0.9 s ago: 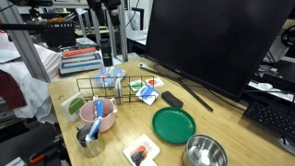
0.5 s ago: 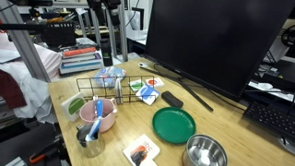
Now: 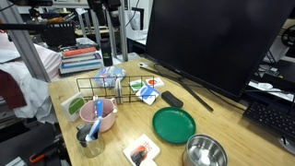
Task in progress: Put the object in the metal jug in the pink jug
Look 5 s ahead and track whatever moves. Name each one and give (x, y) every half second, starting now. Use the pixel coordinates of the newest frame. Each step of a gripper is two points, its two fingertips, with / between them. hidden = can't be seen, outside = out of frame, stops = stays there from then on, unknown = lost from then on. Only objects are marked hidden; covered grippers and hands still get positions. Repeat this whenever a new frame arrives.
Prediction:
pink plastic jug: (98, 115) (98, 115) (98, 115) (98, 115) (98, 115) (98, 115) (98, 115) (98, 115) (99, 116) (103, 118) (106, 120)
blue handled metal spoon: (99, 110) (99, 110) (99, 110) (99, 110) (99, 110) (99, 110) (99, 110) (99, 110) (100, 111) (105, 113) (109, 114)
gripper: (116, 27)/(103, 25) (113, 46)/(104, 41) (100, 83)/(95, 72) (95, 113)/(93, 98) (94, 115)/(94, 100) (97, 125)/(97, 107) (102, 130)/(103, 112) (101, 133)/(103, 115) (97, 138)/(100, 119) (97, 135)/(99, 123) (98, 131)/(99, 126)

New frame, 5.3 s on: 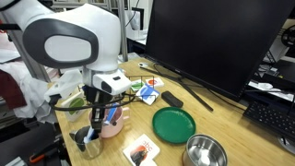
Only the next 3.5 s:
blue and white handled utensil: (90, 133) (90, 132) (93, 125) (99, 113) (104, 95) (106, 91) (107, 101) (105, 109)
gripper: (98, 131)/(99, 126) (98, 131)/(99, 125) (101, 123)/(101, 117) (106, 108)/(107, 102) (111, 88)/(111, 84) (113, 85)/(113, 80) (114, 97)/(113, 93) (112, 105)/(112, 101)

